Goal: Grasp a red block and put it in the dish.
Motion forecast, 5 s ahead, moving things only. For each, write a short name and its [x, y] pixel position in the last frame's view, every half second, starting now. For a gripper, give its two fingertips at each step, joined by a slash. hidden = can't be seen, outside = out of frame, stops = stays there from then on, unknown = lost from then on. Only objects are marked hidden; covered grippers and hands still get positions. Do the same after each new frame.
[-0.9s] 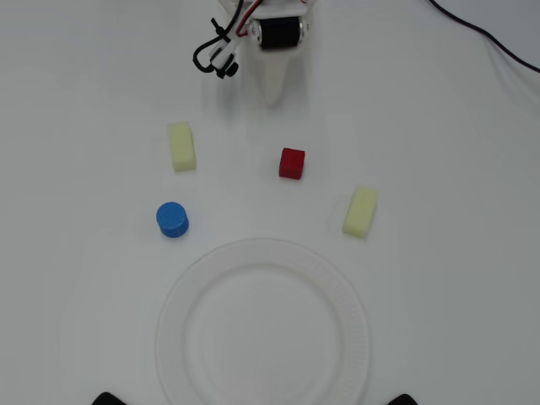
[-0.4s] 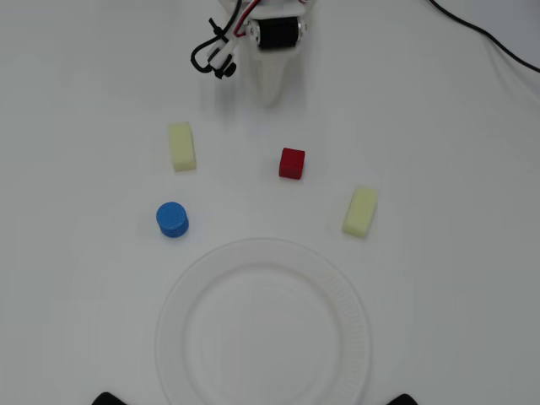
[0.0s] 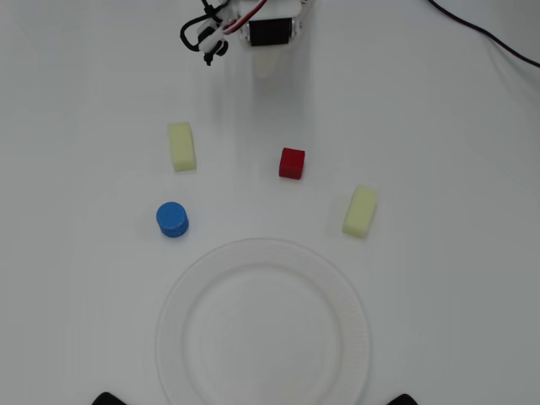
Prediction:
red block: [292, 164] [292, 164] [292, 164] [292, 160] [287, 157] [273, 209] [267, 263] [269, 280] [271, 295] stops
white robot gripper: [263, 76]/[262, 74] [316, 132]/[309, 103] [310, 182]/[298, 148] [297, 177]/[290, 156] [289, 172]/[283, 153] [276, 226]/[268, 202] [269, 281]/[263, 256] [272, 294]/[264, 269] [278, 255]/[262, 222] [283, 130]/[262, 114] [260, 115]/[256, 107]

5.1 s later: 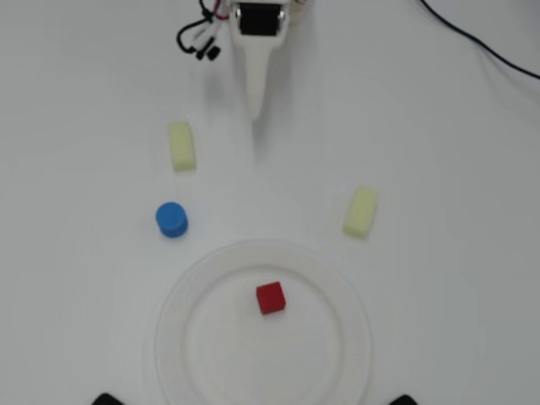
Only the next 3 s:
white robot gripper: [254, 118]/[254, 111] [287, 117]/[284, 110] [285, 115]/[283, 110] [276, 105]/[274, 102] stops

